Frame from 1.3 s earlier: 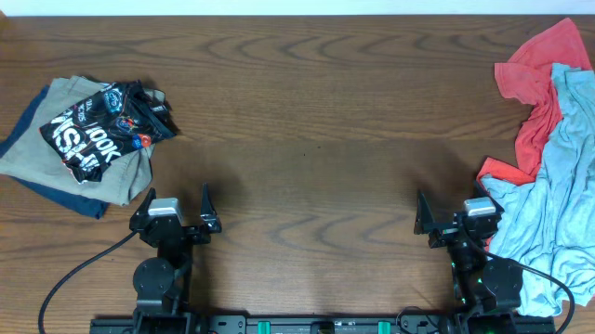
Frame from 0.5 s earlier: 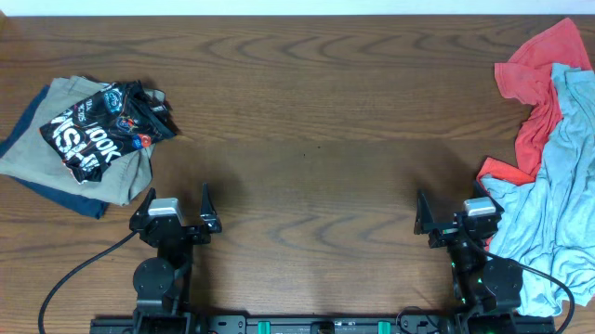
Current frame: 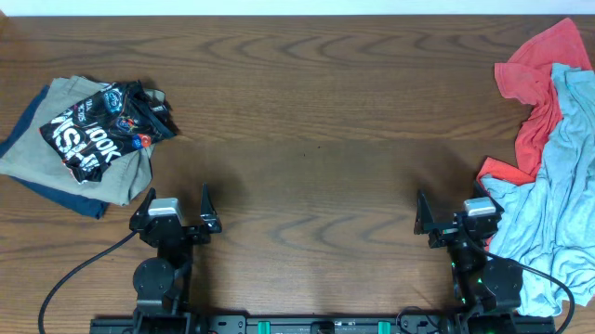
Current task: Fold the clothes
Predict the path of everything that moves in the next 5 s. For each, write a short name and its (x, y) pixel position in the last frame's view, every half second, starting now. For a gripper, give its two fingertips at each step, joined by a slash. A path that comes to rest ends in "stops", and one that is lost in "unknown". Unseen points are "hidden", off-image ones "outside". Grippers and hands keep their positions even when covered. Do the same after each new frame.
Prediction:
robot's left gripper: (155, 191)/(204, 187) (155, 191)/(204, 187) (155, 191)/(204, 187) (155, 191)/(204, 187) (155, 191)/(204, 187) (156, 191)/(205, 187) (159, 205)/(207, 201) (163, 200)/(212, 196) (171, 204)/(219, 199) stops
robot's right gripper: (420, 191)/(471, 183) (420, 191)/(471, 183) (420, 191)/(471, 183) (420, 191)/(471, 183) (420, 191)/(471, 183) (420, 191)/(471, 183) (426, 194)/(477, 191) (433, 180)/(484, 180) (455, 177)/(499, 188) (495, 195)/(514, 204) (502, 195)/(502, 195)

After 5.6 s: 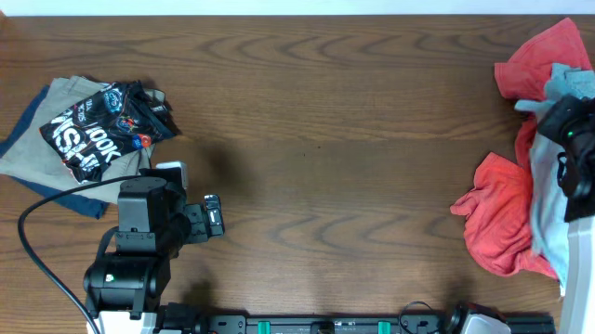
light blue t-shirt: (568, 174) (534, 113) (444, 153) (427, 144) (419, 146) (420, 148) (420, 150) (421, 150) (404, 140) (333, 109) (333, 109)
robot's left gripper: (171, 203)/(219, 199) (171, 203)/(219, 199) (172, 204)/(219, 199) (174, 204)/(221, 199) (177, 201)/(223, 193) (211, 188)/(249, 174) (276, 191)/(312, 181) (329, 180)/(337, 178) (248, 110)/(249, 110) (182, 128)/(212, 101) (288, 166)/(323, 154)
robot's right gripper: (577, 103)/(577, 103) (529, 5)/(529, 5) (404, 80)/(404, 80) (343, 47)/(349, 42) (381, 118)/(426, 115) (435, 162)/(484, 166) (436, 165)/(485, 172) (436, 168)/(484, 174) (441, 167)/(490, 175) stops

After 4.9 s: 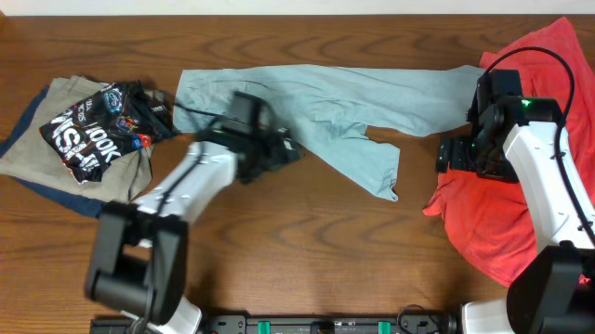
light blue t-shirt: (333, 109) (333, 109) (332, 110) (331, 111) (331, 111) (331, 111) (331, 111) (330, 112) (328, 115) stops
robot's left gripper: (265, 164)/(300, 149) (355, 169)/(383, 167) (352, 178)/(353, 178) (280, 172)/(281, 172) (260, 166)/(276, 163) (258, 172)/(274, 168) (258, 172)/(275, 169) (258, 173)/(274, 169) (256, 173)/(273, 170) (255, 176)/(272, 172) (262, 185)/(284, 179)
robot's right gripper: (441, 167)/(490, 175) (441, 167)/(490, 175) (441, 167)/(490, 175) (441, 167)/(490, 175) (390, 156)/(430, 155) (354, 185)/(387, 179) (361, 194)/(372, 194) (321, 163)/(321, 163) (275, 172)/(275, 172) (386, 167)/(386, 167) (401, 175)/(419, 179)

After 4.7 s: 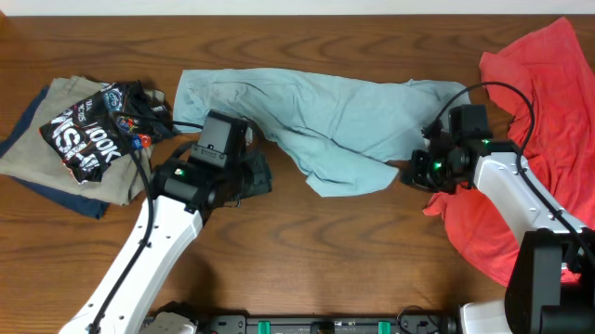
light blue t-shirt: (325, 119) (325, 119) (325, 119) (322, 122) (307, 139) (299, 147) stops
red t-shirt: (530, 163) (530, 163) (530, 163) (530, 163) (530, 163) (530, 163) (530, 163) (530, 163) (543, 159) stops
robot's left gripper: (256, 176)/(272, 173) (279, 185)/(302, 180) (309, 183)/(330, 175) (323, 183)/(323, 182) (256, 211)/(257, 210) (208, 193)/(209, 192) stops
robot's right gripper: (402, 178)/(406, 179) (402, 176)/(420, 180) (403, 178)/(421, 182) (403, 178)/(421, 182) (422, 188)/(443, 192) (480, 203)/(501, 213) (463, 191)/(471, 197) (443, 190)/(449, 193) (508, 219)/(517, 228) (496, 170)/(512, 185) (460, 157)/(479, 168)

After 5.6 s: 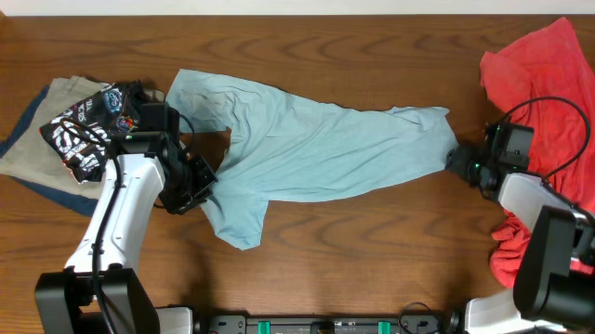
light blue t-shirt: (297, 148) (297, 148) (297, 148) (298, 147) (299, 137) (350, 129) (336, 147) (331, 92) (330, 72) (330, 88) (339, 150)
robot's left gripper: (208, 194)/(209, 194) (208, 194)/(209, 194) (208, 194)/(209, 194) (208, 196)/(209, 196) (189, 154)/(191, 153) (127, 107)/(128, 107) (134, 93)/(136, 92) outside outside (212, 153)/(213, 153) (221, 237)/(222, 237)
robot's right gripper: (450, 154)/(469, 165) (448, 152)/(465, 162) (444, 159)/(449, 161) (440, 174)/(440, 174) (501, 105)/(501, 105) outside (570, 73)/(570, 73) (526, 9)/(526, 9) outside (516, 125)/(516, 125) (500, 196)/(500, 196)

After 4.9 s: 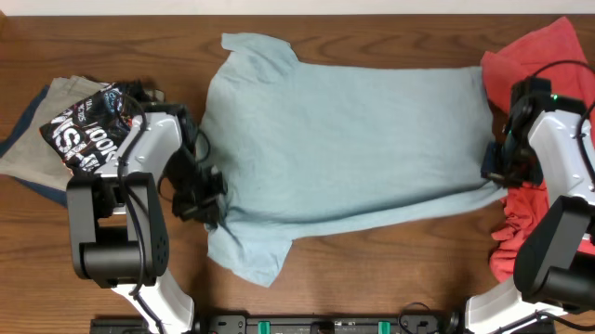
light blue t-shirt: (339, 148) (337, 156) (335, 148) (333, 133) (333, 129) (333, 129) (333, 129) (334, 129) (344, 135) (344, 135) (338, 138)
robot's left gripper: (223, 228)/(224, 228) (214, 236)/(215, 236) (209, 204)/(210, 204) (213, 142)/(214, 142) (206, 142)/(229, 131) (187, 176)/(211, 166) (192, 186)/(207, 180) (197, 182)/(199, 182) (197, 185)/(205, 182) (200, 180)/(202, 179) (172, 182)/(173, 181)
robot's right gripper: (502, 187)/(502, 187) (500, 215)/(500, 215) (491, 194)/(491, 194) (480, 151)/(481, 151) (474, 135)/(492, 144) (463, 168)/(480, 176) (471, 181)/(473, 181) (477, 183)/(477, 183) (490, 190)/(490, 190) stops

